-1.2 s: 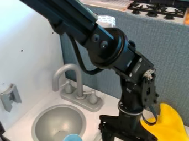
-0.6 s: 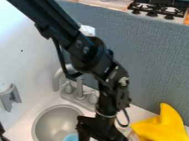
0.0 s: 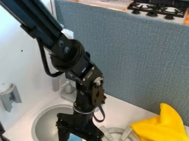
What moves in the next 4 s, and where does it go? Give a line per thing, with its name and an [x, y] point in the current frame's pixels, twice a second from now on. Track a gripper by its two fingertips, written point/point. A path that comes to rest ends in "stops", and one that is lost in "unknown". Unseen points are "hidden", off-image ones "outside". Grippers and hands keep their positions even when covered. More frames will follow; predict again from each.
blue plastic cup: [73, 140] [73, 140] [73, 140] [73, 140] [81, 138] [105, 130] [119, 133] [119, 136] [116, 136]
black robot gripper: outside outside outside outside outside [111, 137]/[115, 139] [125, 139]/[129, 140] [125, 140]/[129, 140] [122, 140]/[126, 140]

